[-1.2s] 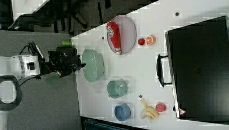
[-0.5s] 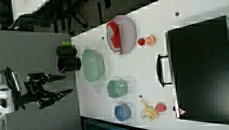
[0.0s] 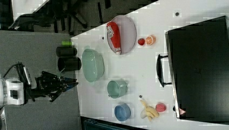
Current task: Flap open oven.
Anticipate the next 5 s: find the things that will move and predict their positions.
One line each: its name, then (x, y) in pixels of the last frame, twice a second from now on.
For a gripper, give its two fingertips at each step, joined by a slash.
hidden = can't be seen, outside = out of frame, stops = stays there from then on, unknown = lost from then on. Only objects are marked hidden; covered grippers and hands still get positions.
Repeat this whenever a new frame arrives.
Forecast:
blue oven door with black handle: (168, 70) (168, 70) (168, 70) (168, 70) (168, 70) (168, 70) (168, 70) (166, 70) (164, 70) (161, 69) (162, 69)
black robot gripper: (78, 83)/(77, 80) (102, 81)/(99, 78) (125, 78)/(122, 76) (148, 75)/(145, 74) (165, 73)/(163, 72) (169, 72)/(167, 72) (170, 72)/(168, 72) (167, 72)/(165, 72) (161, 71)/(160, 71) (153, 70)/(152, 70) (156, 75)/(154, 74)

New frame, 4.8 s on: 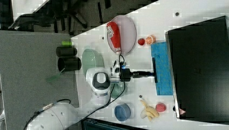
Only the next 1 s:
black robot gripper: (156, 75)/(154, 74) (155, 75)/(154, 74) (138, 70)/(136, 68)

